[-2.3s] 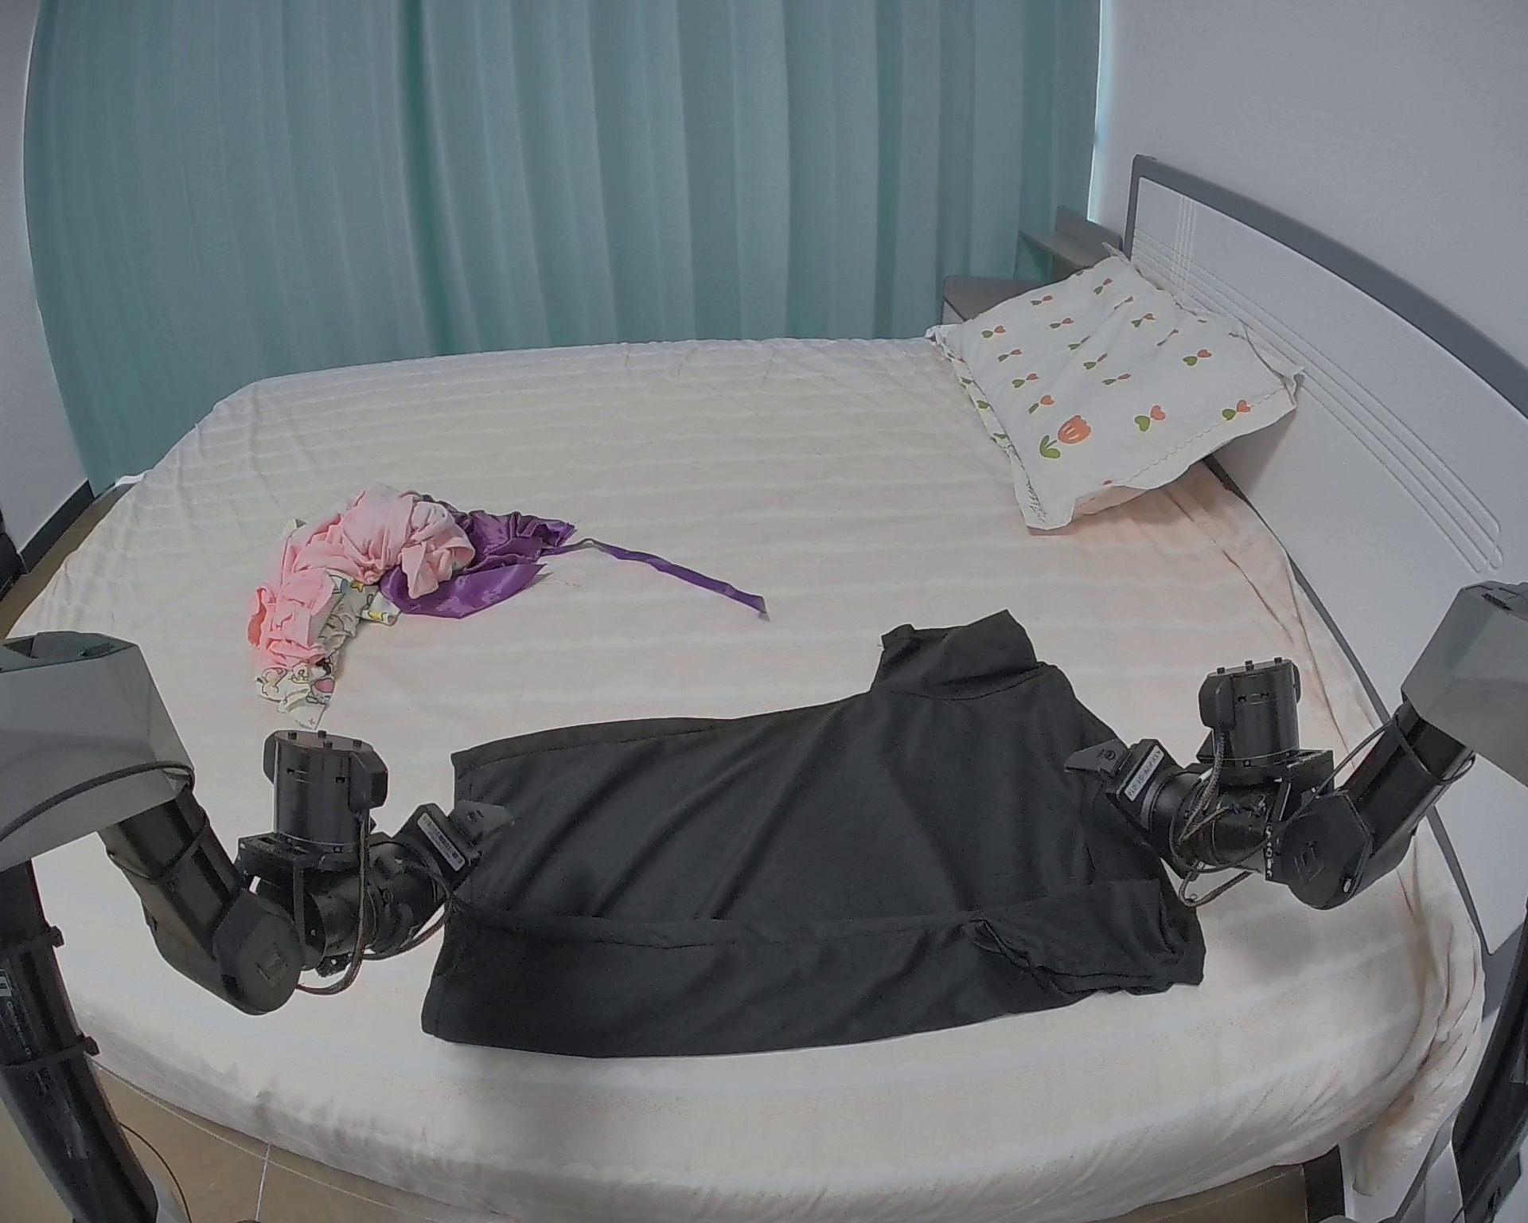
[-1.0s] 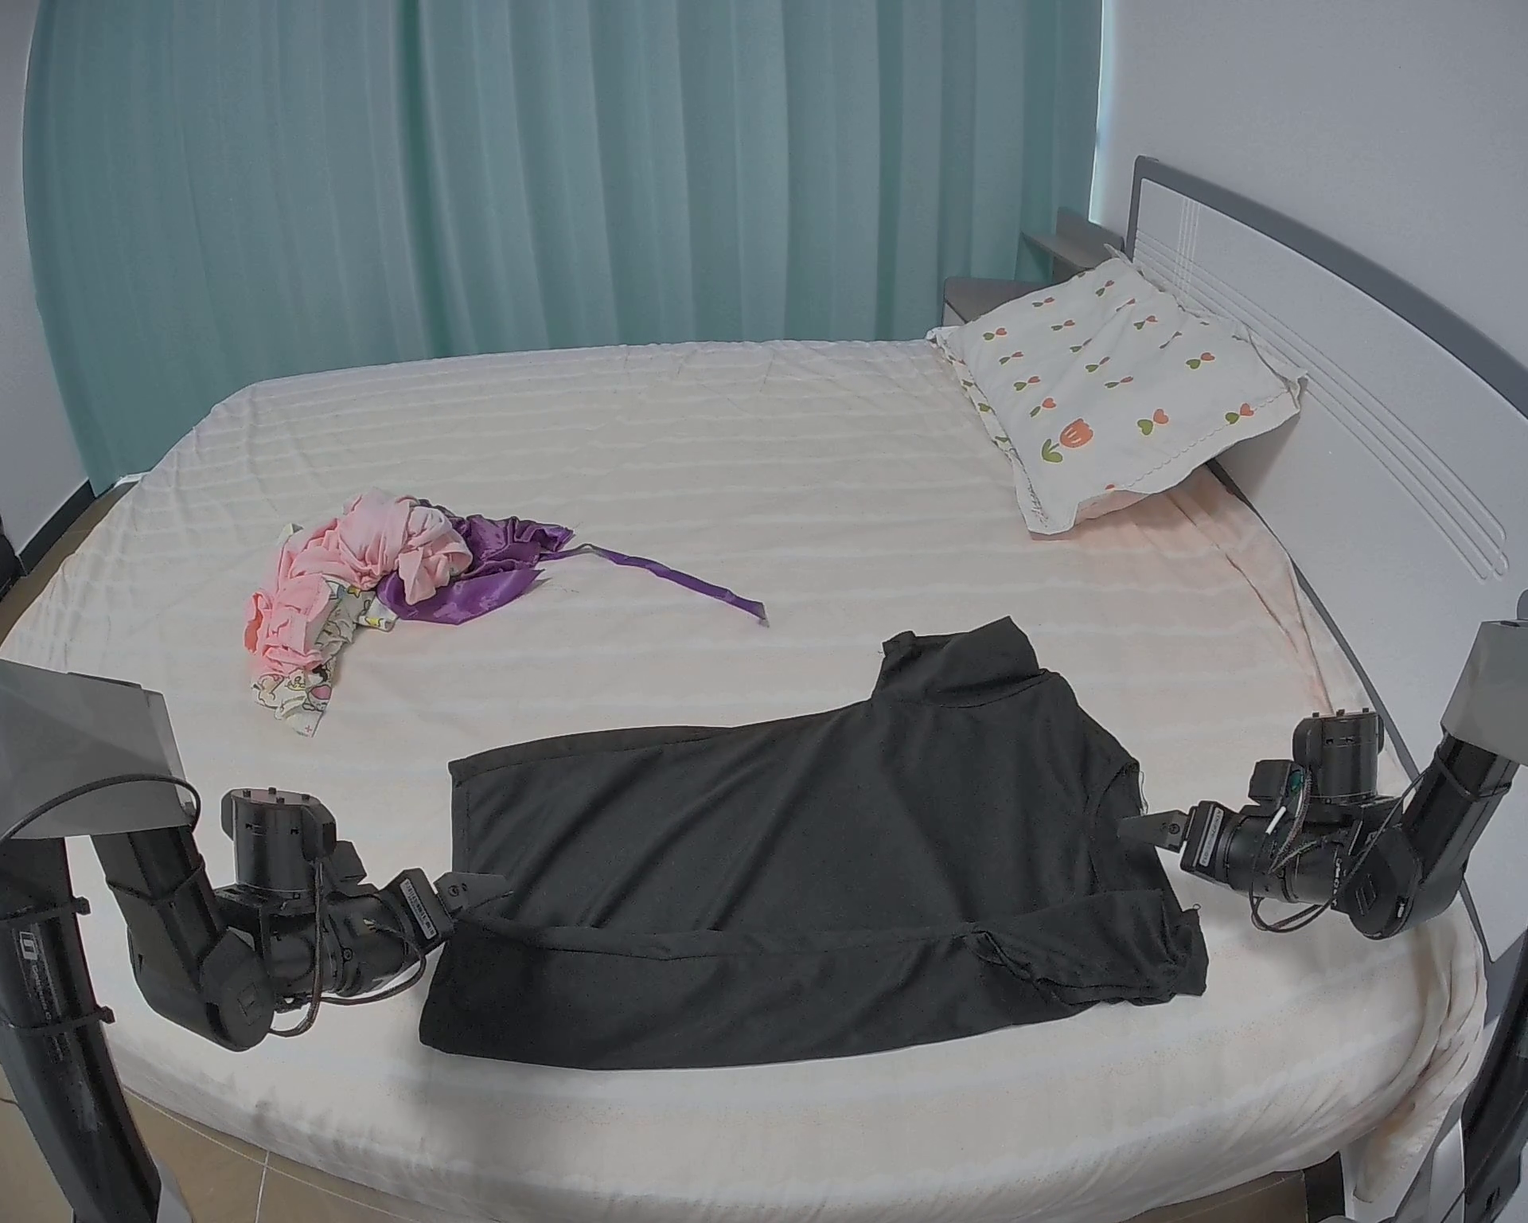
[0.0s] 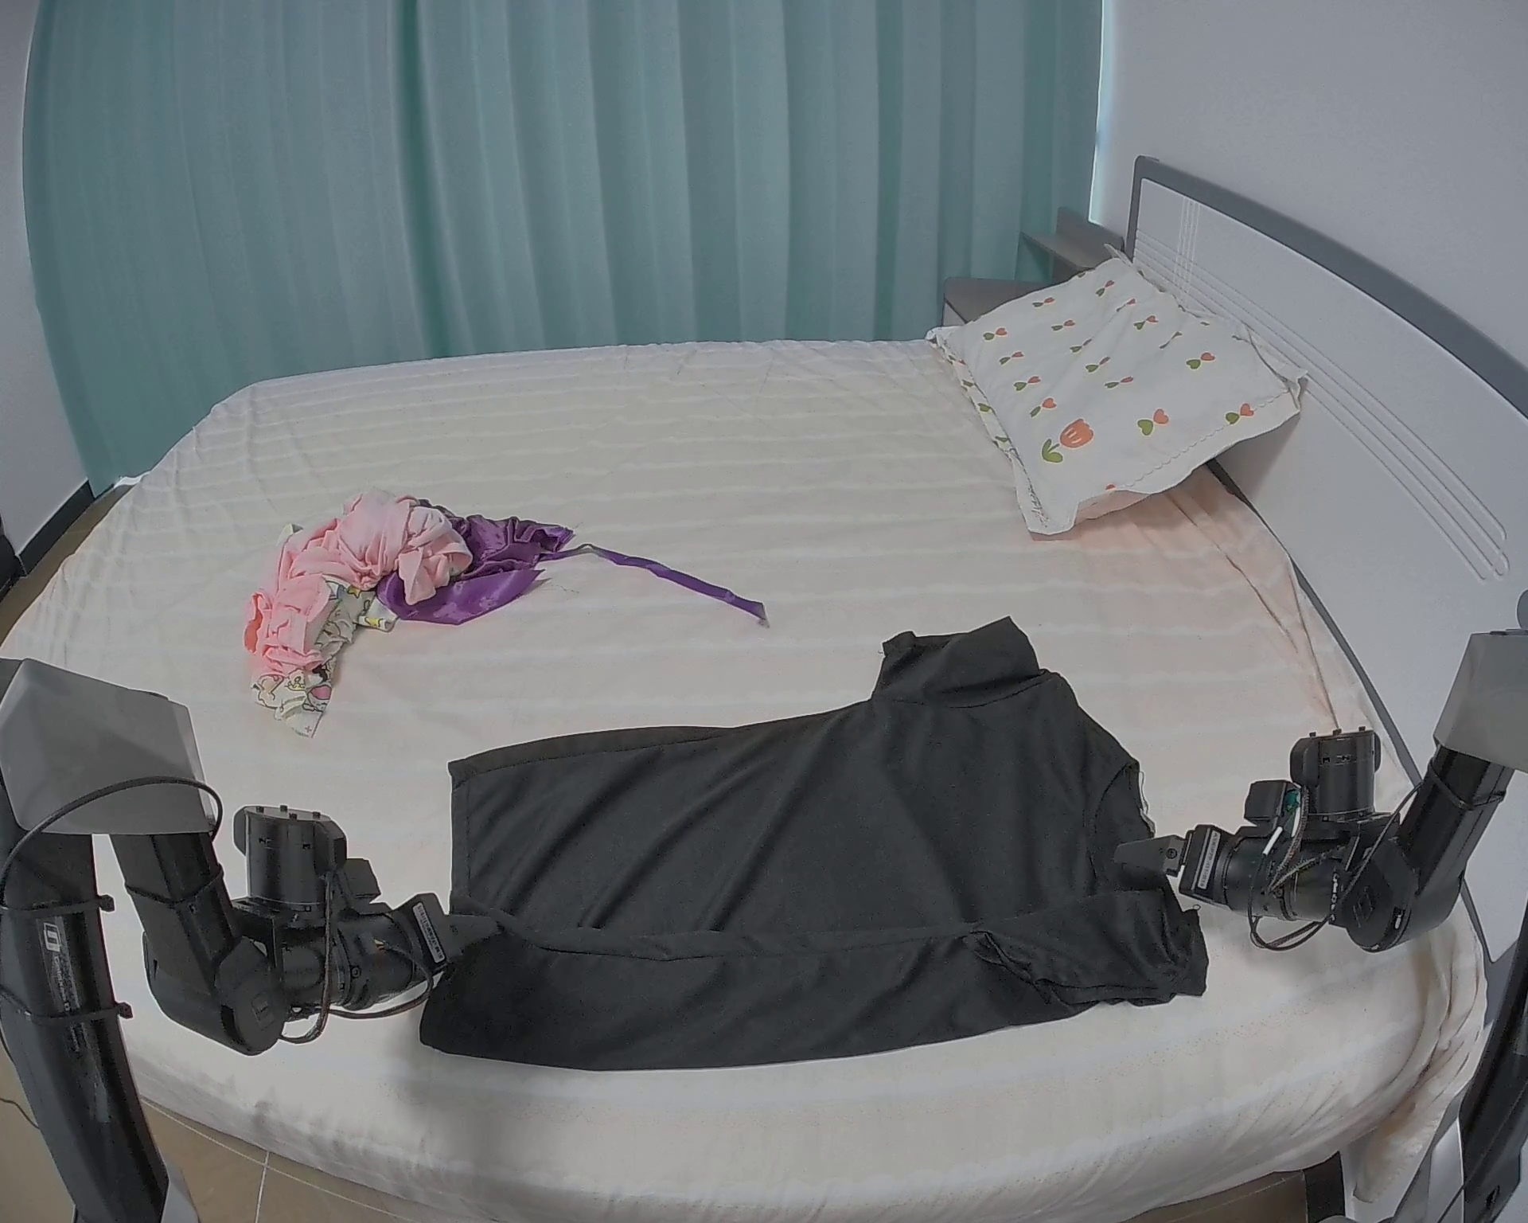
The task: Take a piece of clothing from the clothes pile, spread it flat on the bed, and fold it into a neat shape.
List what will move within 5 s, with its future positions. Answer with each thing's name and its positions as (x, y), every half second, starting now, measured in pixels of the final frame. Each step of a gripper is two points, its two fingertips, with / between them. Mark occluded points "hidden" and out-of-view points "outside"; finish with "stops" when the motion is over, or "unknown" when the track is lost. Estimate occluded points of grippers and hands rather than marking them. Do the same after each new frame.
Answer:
black T-shirt: (848, 872) (845, 874) (845, 874) (845, 874) (845, 874) (845, 874) (845, 874) (845, 874) (845, 883) (845, 900) (822, 909)
robot's left gripper: (462, 944)/(495, 925) (457, 951)/(462, 948) (458, 953)/(462, 951) (458, 952)/(462, 949) (458, 951)/(463, 949) (456, 956)/(460, 953) (453, 961)/(457, 958) (426, 982)/(490, 941) (404, 946)/(471, 894) (400, 934)/(466, 882) (404, 937)/(466, 881)
robot's right gripper: (1120, 851)/(1187, 877) (1117, 864)/(1182, 883) (1120, 849)/(1179, 861) (1097, 880)/(1158, 890) (1132, 895)/(1136, 896) (1147, 871)/(1151, 871) (1153, 864)/(1157, 865) (1123, 855)/(1180, 873) (1137, 815)/(1186, 849) stops

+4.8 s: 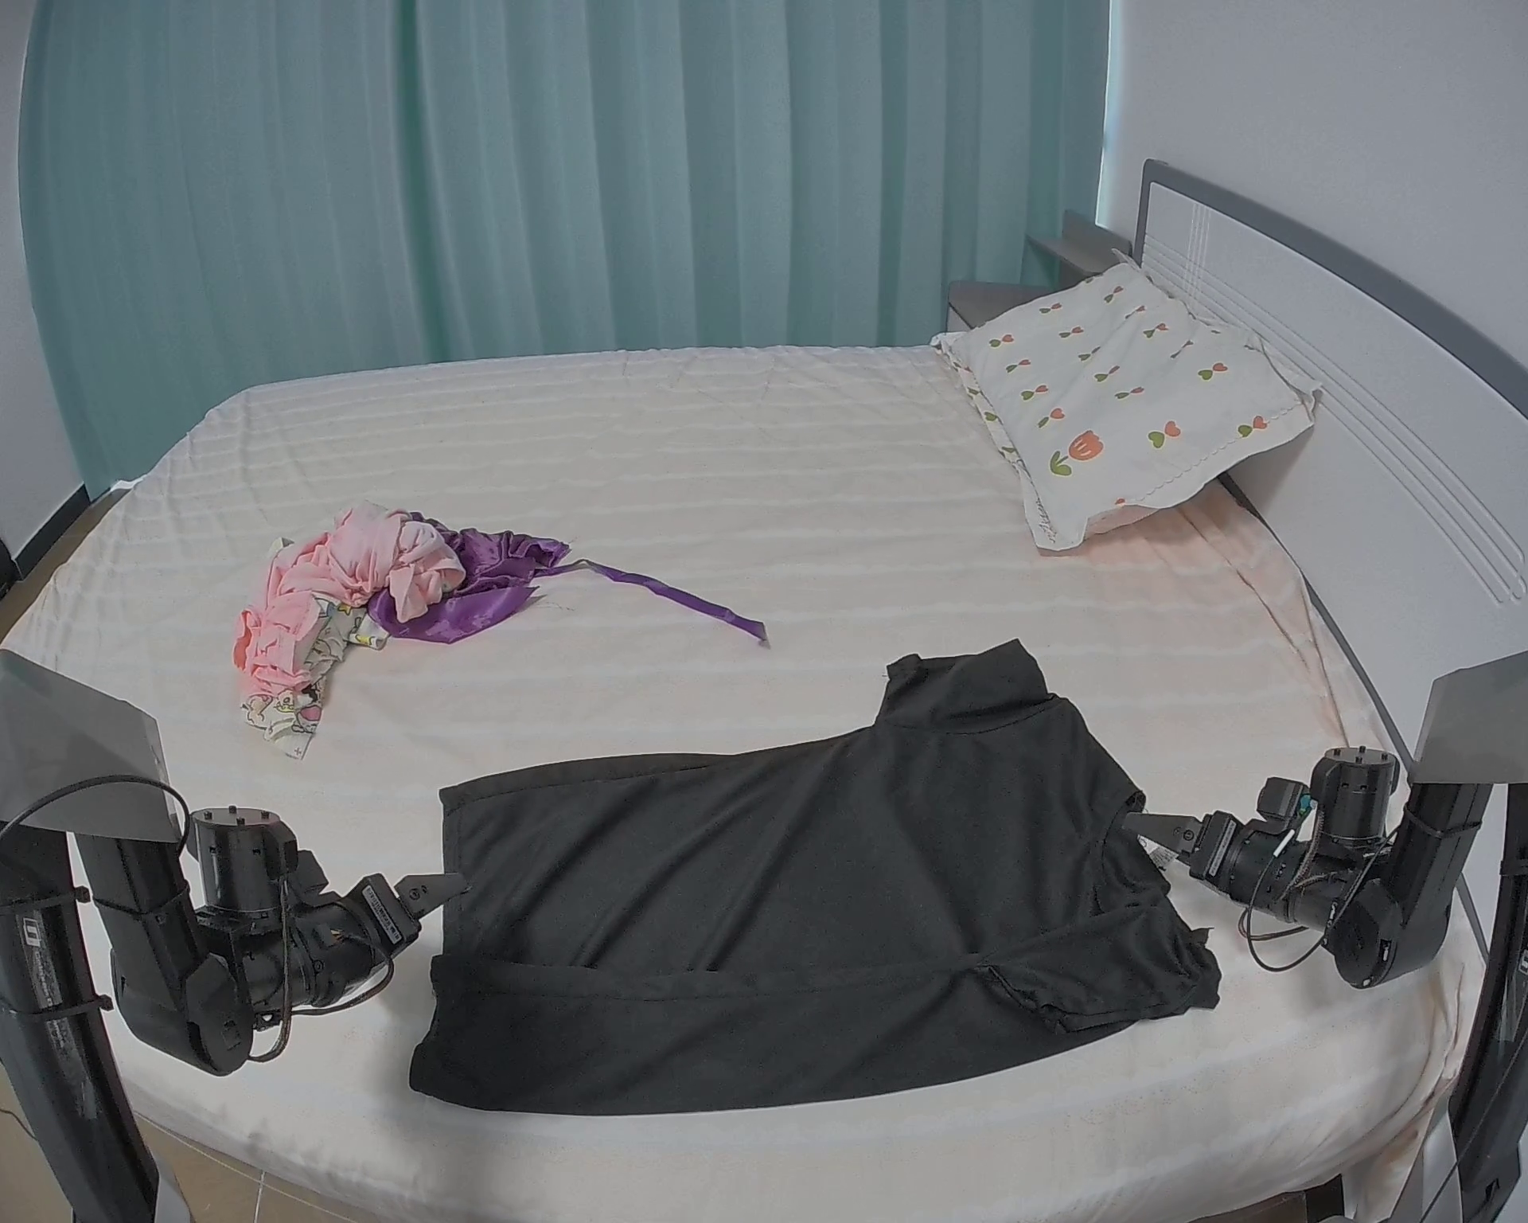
black T-shirt: (845, 905) (788, 915) stops
robot's left gripper: (402, 938)/(466, 884) (400, 919)/(462, 863) (387, 838)/(450, 780) (396, 763)/(456, 704) (379, 787)/(434, 727) (394, 803)/(449, 743) (417, 779)/(420, 774) (409, 768)/(413, 763) (406, 780)/(410, 775) stops
robot's right gripper: (1134, 817)/(1184, 851) (1134, 816)/(1184, 849) (1128, 823)/(1178, 856) (1098, 842)/(1156, 872) (1082, 861)/(1143, 889) (1082, 864)/(1143, 891) (1083, 856)/(1144, 884) (1073, 774)/(1134, 805) (1002, 695)/(1077, 714) (965, 701)/(1044, 711) (985, 696)/(1027, 707)

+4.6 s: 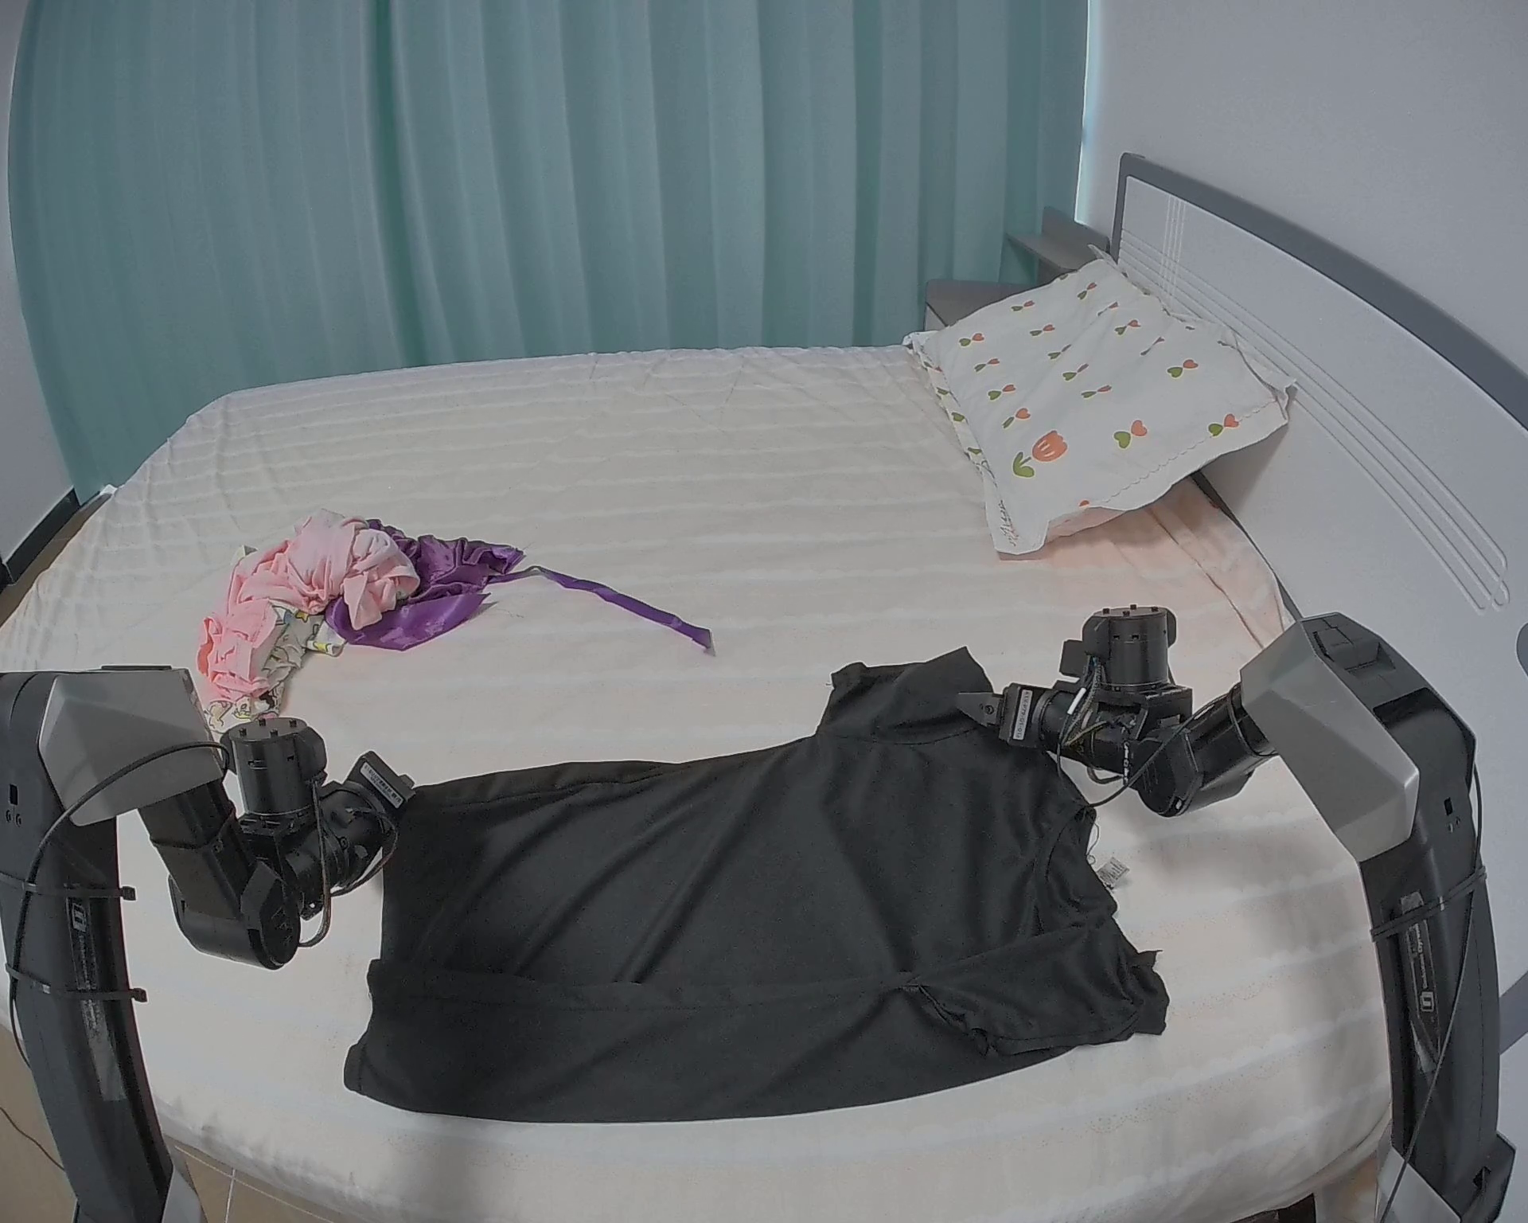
black T-shirt: (786, 917) (786, 916) (784, 908) (773, 898) (757, 889) (745, 879) (752, 881) (757, 891) (754, 889) (754, 891) (762, 913)
robot's left gripper: (407, 788)/(410, 783) (406, 788)/(410, 783) (398, 770)/(402, 765) (372, 727)/(376, 722) (342, 697)/(346, 691) (321, 673)/(325, 667) (320, 701)/(323, 696) (324, 720)/(328, 715) (304, 713)/(308, 707) (301, 712)/(305, 707) (306, 768)/(309, 763)
robot's right gripper: (964, 698)/(1042, 709) (1002, 701)/(1017, 705) (1025, 679)/(1029, 681) (1042, 661)/(1046, 663) (1041, 639)/(1045, 641) (1044, 642)/(1047, 644) (1046, 630)/(1050, 632) (1066, 641)/(1070, 643) (1071, 640)/(1075, 642) (1058, 634)/(1061, 636) (1082, 678)/(1085, 680)

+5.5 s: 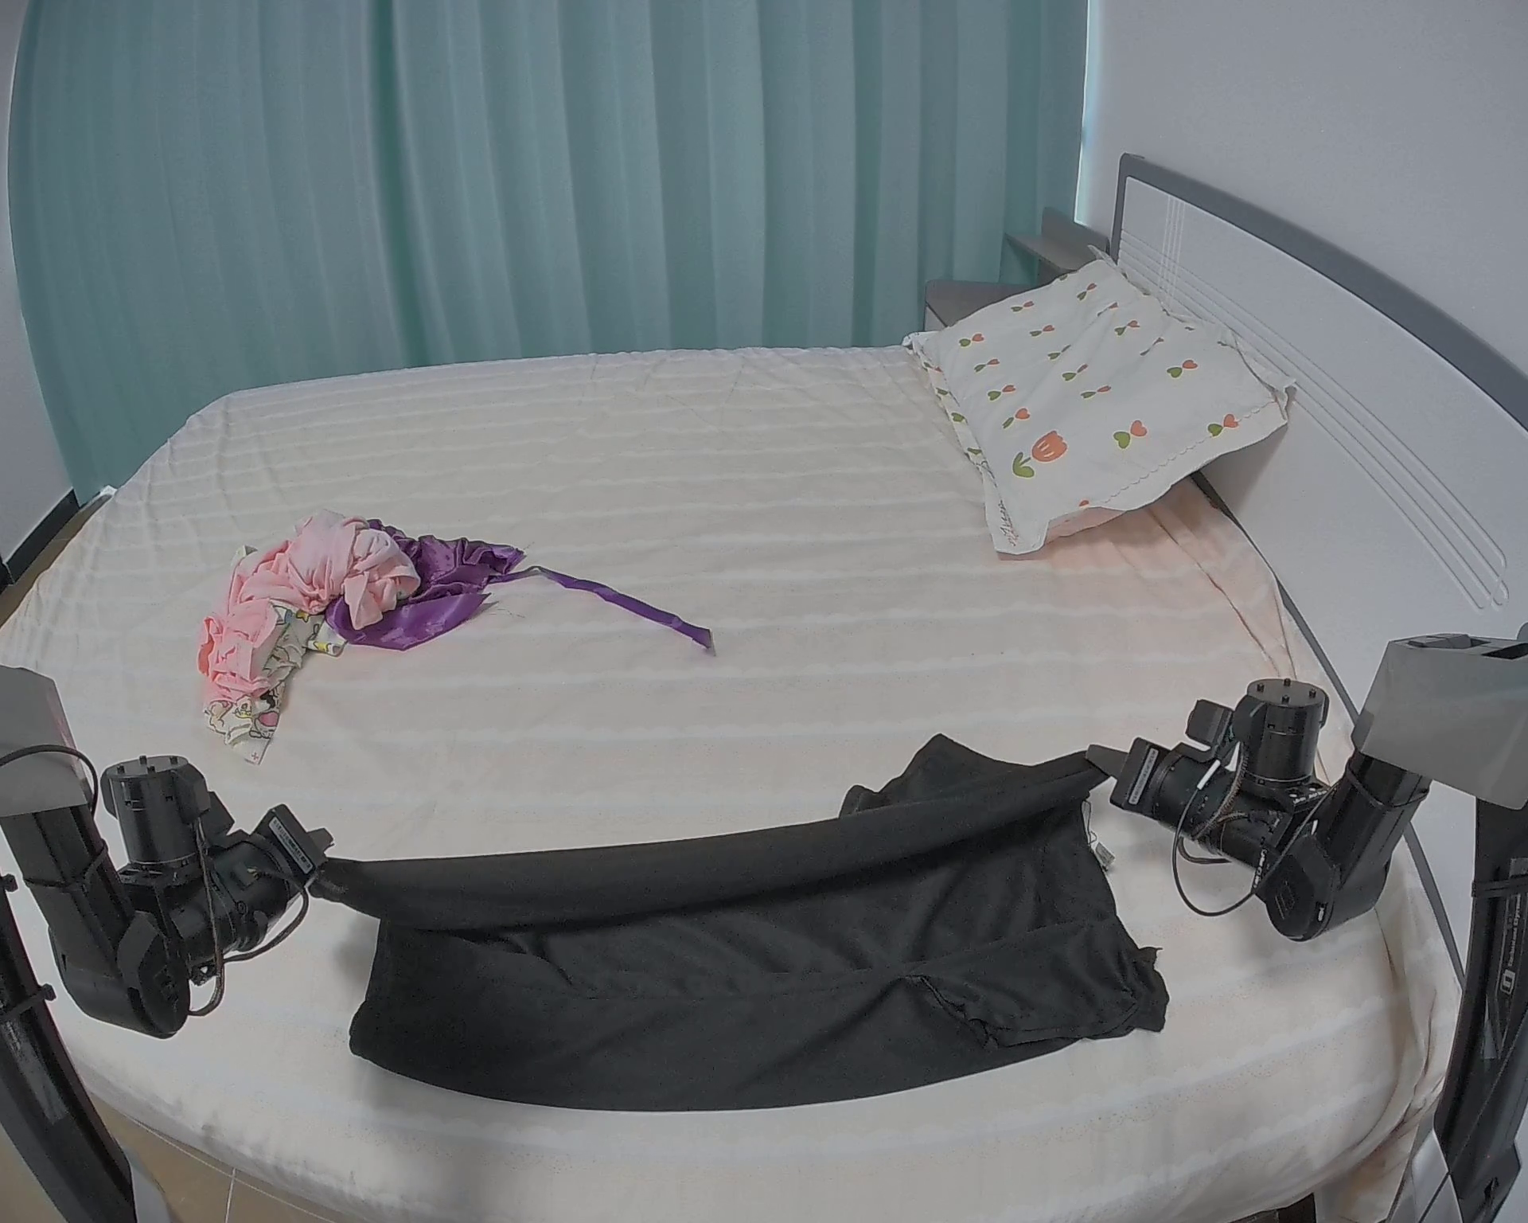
robot's left gripper: (324, 840)/(328, 836) (340, 885)/(344, 881) (354, 936)/(359, 932) (324, 963)/(385, 910) (290, 901)/(337, 831) (330, 875)/(371, 795) (336, 892)/(378, 812) stops
robot's right gripper: (1096, 748)/(1100, 749) (1099, 817)/(1102, 817) (1094, 856)/(1097, 856) (1071, 842)/(1140, 852) (1072, 798)/(1142, 816) (980, 792)/(1058, 809) (963, 808)/(1040, 821) (1015, 821)/(1019, 822) (1049, 836)/(1053, 837) (1077, 849)/(1081, 850) (1086, 865)/(1090, 866)

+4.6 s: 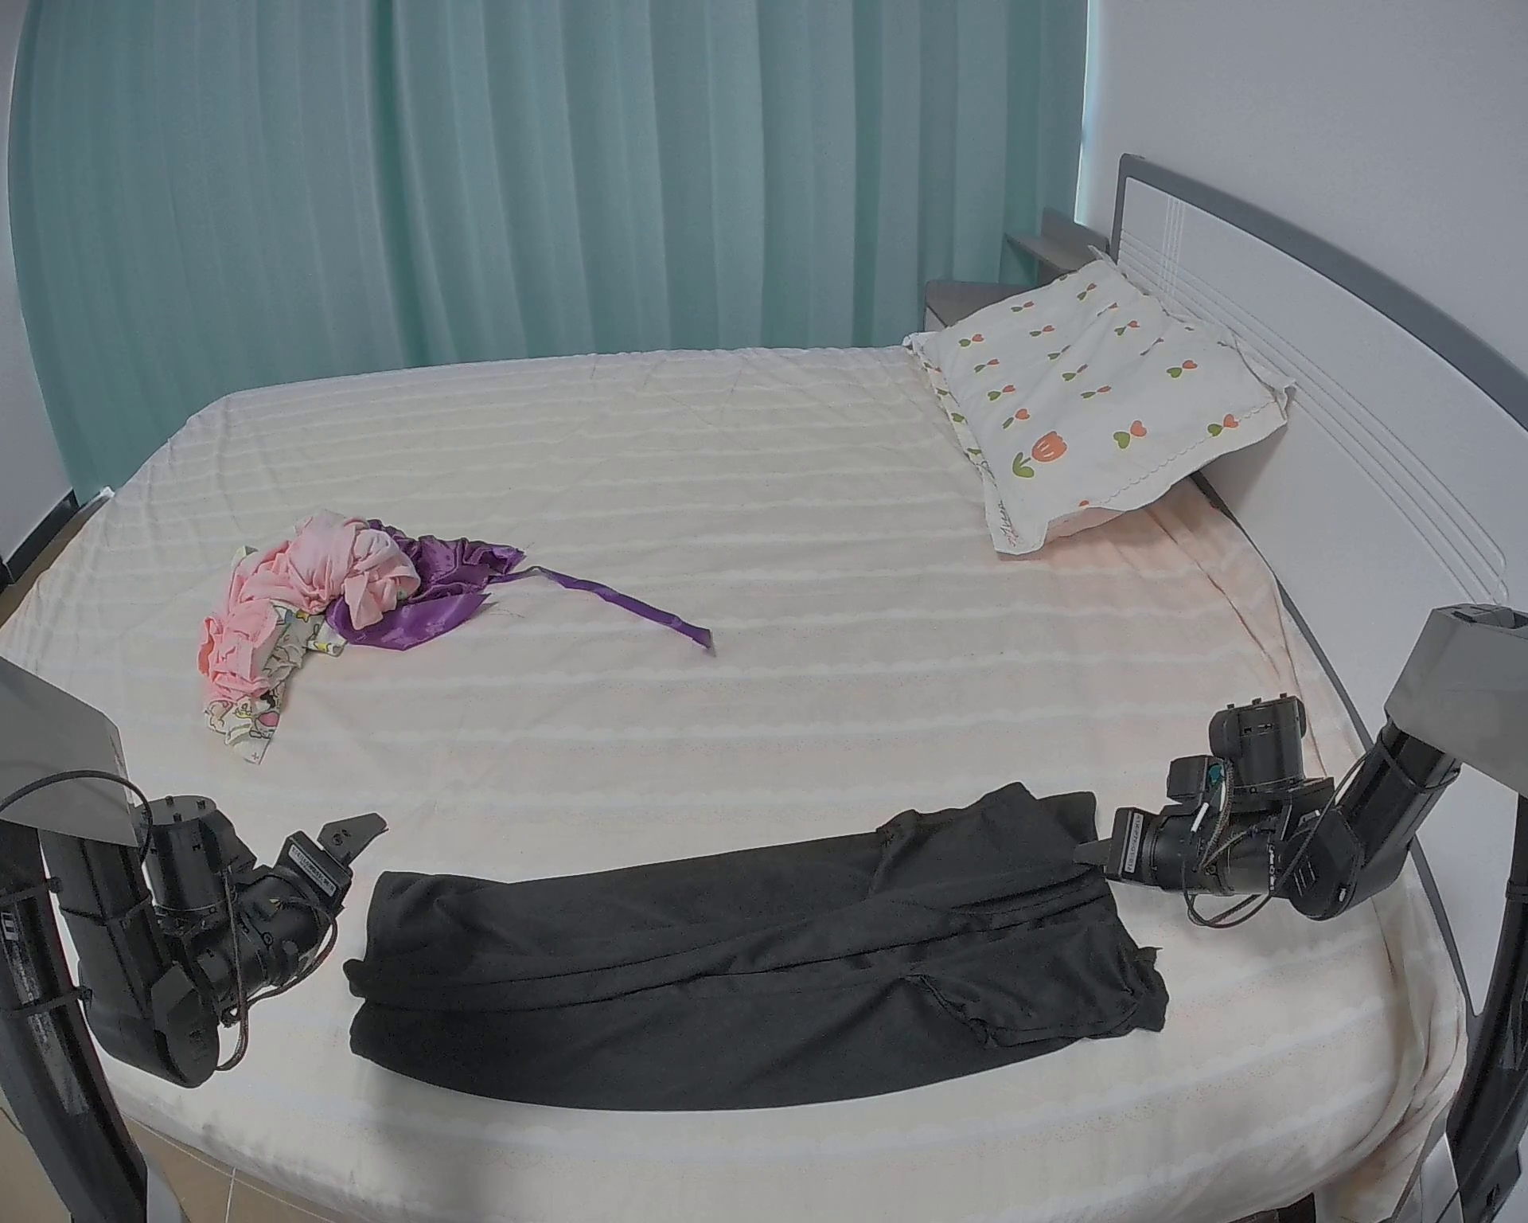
black T-shirt: (776, 958) (775, 959) (774, 960) (773, 960) (773, 918) (777, 902) (838, 902) (858, 914) stops
robot's left gripper: (338, 903)/(380, 823) (338, 903)/(381, 823) (338, 903)/(380, 823) (330, 902)/(373, 822) (338, 922)/(383, 843) (344, 927)/(392, 848) (354, 929)/(402, 851) (421, 909)/(483, 839) (468, 922)/(547, 866) (457, 940)/(538, 886) (475, 899)/(480, 896)
robot's right gripper: (1079, 851)/(1083, 852) (1087, 869)/(1091, 870) (1079, 872)/(1106, 878) (1073, 828)/(1141, 878) (1082, 846)/(1144, 906) (1079, 859)/(1143, 916) (1079, 857)/(1143, 915) (1079, 858)/(1143, 916) (1072, 870)/(1137, 926) stops

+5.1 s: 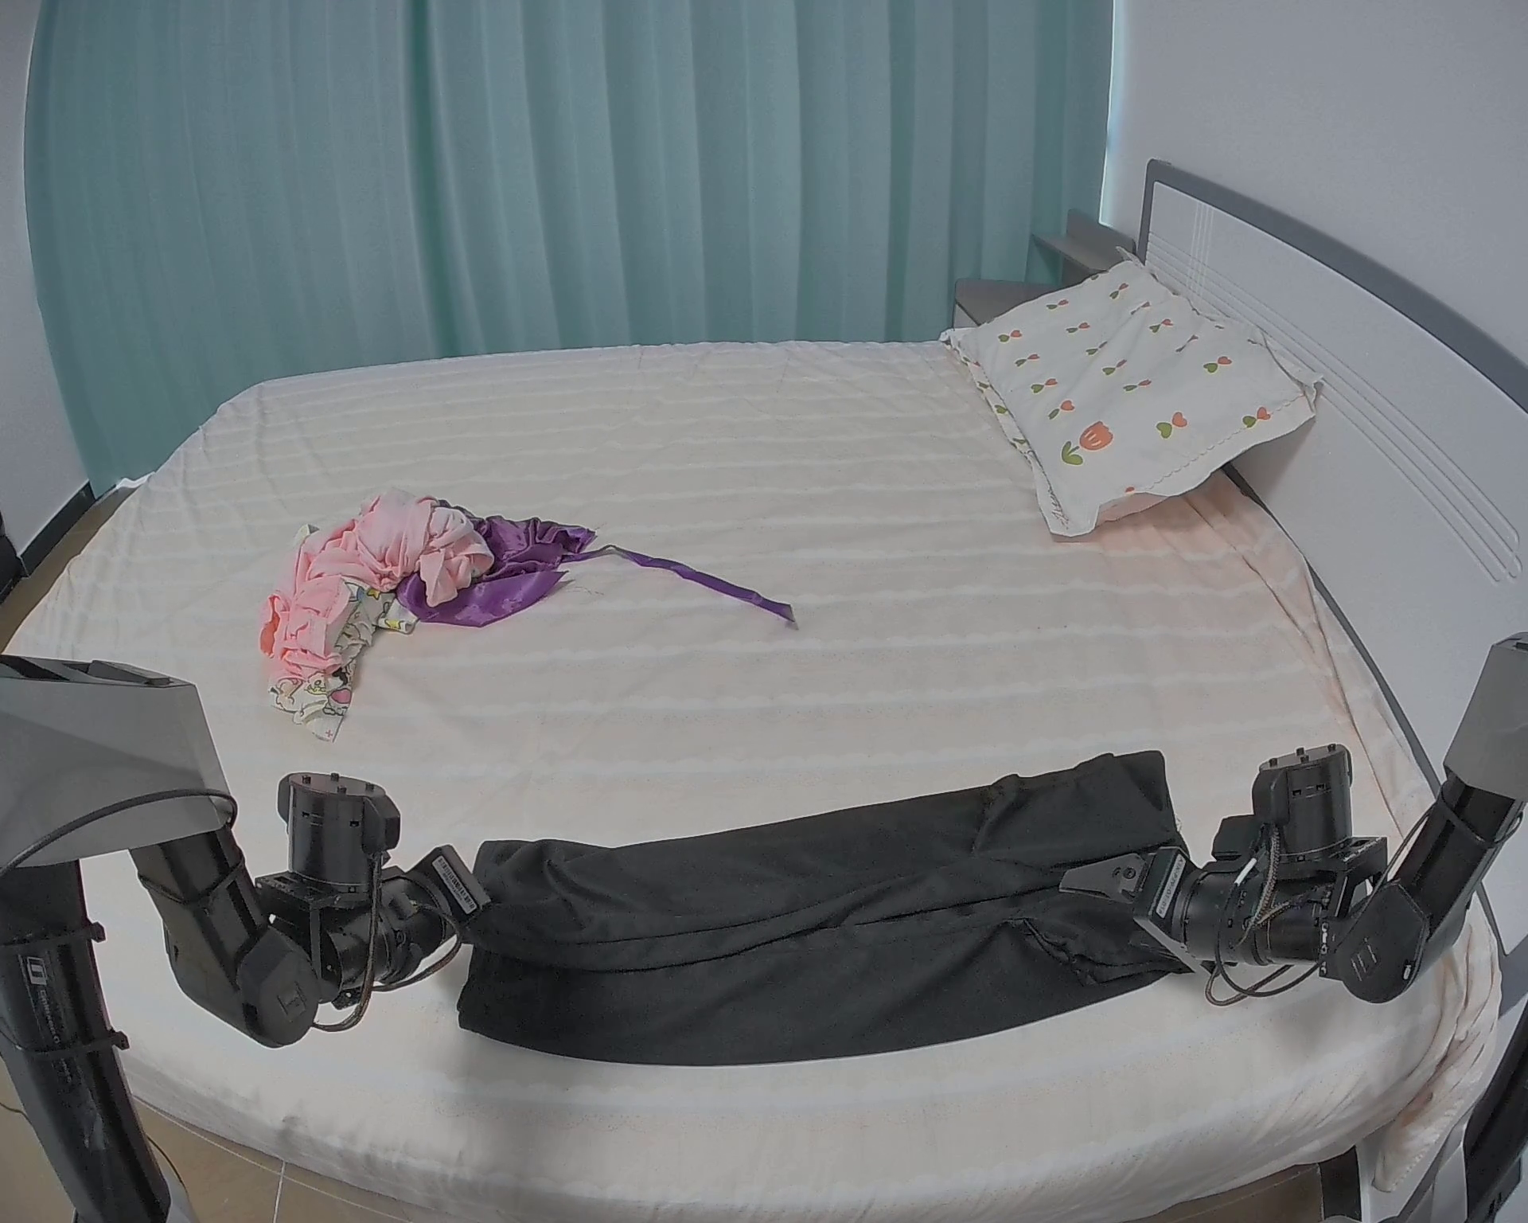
black T-shirt: (859, 917) (859, 917) (859, 917) (859, 917) (859, 917) (858, 915) (832, 892) (827, 880) (828, 872) (837, 886) (846, 899)
robot's left gripper: (474, 894)/(479, 890) (469, 858)/(473, 854) (463, 834)/(467, 829) (463, 831)/(467, 827) (463, 830)/(466, 826) (460, 826)/(463, 822) (426, 745)/(428, 740) (431, 809)/(434, 805) (434, 725)/(438, 721) (416, 759)/(420, 754) (440, 828)/(444, 824)
robot's right gripper: (1067, 879)/(1134, 934) (1069, 876)/(1135, 931) (1081, 820)/(1142, 892) (1072, 797)/(1132, 870) (1076, 791)/(1132, 860) (1112, 817)/(1115, 821) (1138, 703)/(1140, 708) (1137, 800)/(1141, 804) (1152, 693)/(1155, 697) (1144, 757)/(1147, 761) (1135, 805)/(1138, 808)

